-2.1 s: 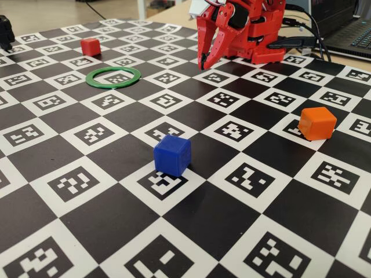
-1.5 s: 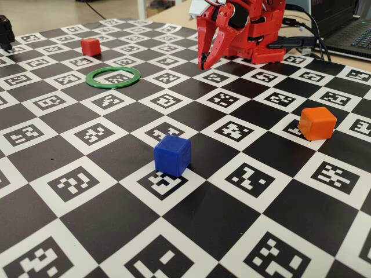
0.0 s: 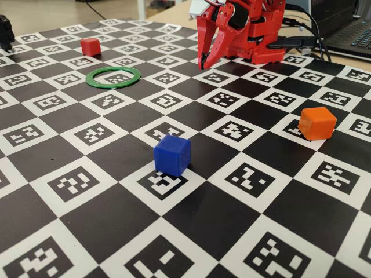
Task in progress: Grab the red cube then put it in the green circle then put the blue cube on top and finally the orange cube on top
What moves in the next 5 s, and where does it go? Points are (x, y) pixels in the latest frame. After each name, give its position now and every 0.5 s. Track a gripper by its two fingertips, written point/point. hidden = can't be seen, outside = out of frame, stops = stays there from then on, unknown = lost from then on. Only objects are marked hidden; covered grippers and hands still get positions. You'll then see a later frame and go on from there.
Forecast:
red robot gripper: (206, 69)/(201, 69) (206, 69)/(202, 70) (207, 69)/(202, 70) (212, 31)/(209, 32) outside outside outside outside (66, 31)/(100, 28) (65, 39)/(99, 36) (64, 43)/(97, 39)

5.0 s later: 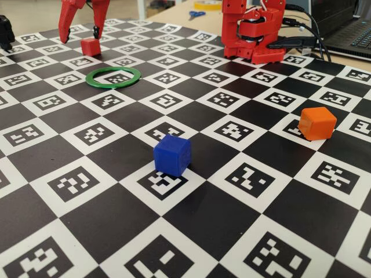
red cube: (90, 47) (90, 47) (92, 47) (94, 46) (94, 46) (93, 36) (91, 20) (97, 10) (104, 19) (112, 42) (113, 57)
red robot gripper: (64, 43)/(97, 39) (70, 53)/(102, 47) (79, 55)/(104, 49) (88, 55)/(105, 49) (88, 55)/(105, 49) (86, 45)/(103, 40) (83, 29)/(102, 25) (88, 18)/(108, 15) (94, 29)/(115, 25) (102, 54)/(123, 48) (104, 69)/(125, 63)

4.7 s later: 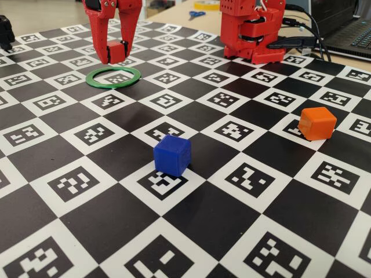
red cube: (115, 52) (112, 60) (114, 65) (116, 68) (115, 69) (115, 69) (115, 69) (115, 69) hidden hidden hidden
red robot gripper: (106, 64)/(126, 58) (103, 72)/(124, 66) (105, 77)/(126, 70) (107, 80)/(128, 72) (101, 81)/(129, 72) (90, 77)/(128, 68) outside outside outside outside (108, 101)/(165, 95)

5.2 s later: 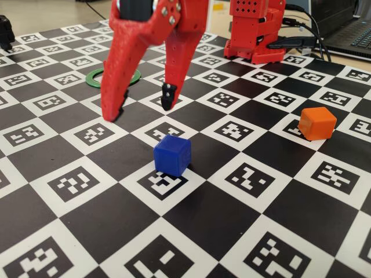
blue cube: (172, 155) (172, 155) (172, 155) (173, 154) (174, 151) (171, 139) (161, 112) (126, 44) (98, 3) (92, 8) (107, 28)
red robot gripper: (111, 122)/(167, 111) (148, 166)/(192, 142) (150, 173)/(192, 148) (157, 172)/(192, 149) (168, 170)/(191, 151) (165, 158)/(187, 140) (155, 128)/(178, 113) (116, 56)/(143, 53) (86, 9)/(114, 12) (79, 12)/(105, 13) (95, 36)/(118, 34)

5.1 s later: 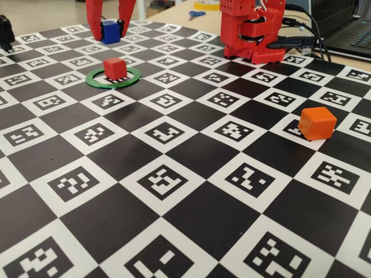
blue cube: (110, 32) (112, 41) (114, 47) (114, 50) stops
red robot gripper: (99, 41)/(121, 38) (101, 50)/(124, 46) (103, 56)/(125, 52) (103, 58)/(126, 54) (102, 59)/(125, 55) (104, 61)/(126, 56) (105, 63)/(127, 58) (86, 60)/(127, 58) (82, 46)/(130, 47) (81, 5)/(132, 14) outside

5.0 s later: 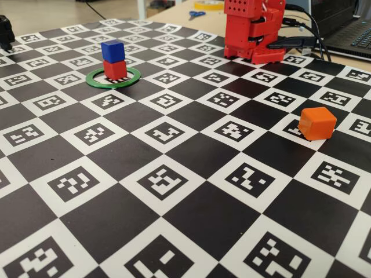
orange cube: (317, 123) (317, 123) (317, 123) (317, 123) (317, 123) (317, 123) (316, 122) (312, 119) (288, 115) (228, 48) (173, 6)
red robot gripper: outside outside (333, 42)/(299, 35) (349, 111)/(314, 85) (342, 148)/(310, 115) (335, 153)/(306, 119) (332, 148)/(308, 119) (324, 137)/(311, 118) (298, 133)/(288, 113) (232, 64)/(232, 52) (170, 17)/(179, 14)

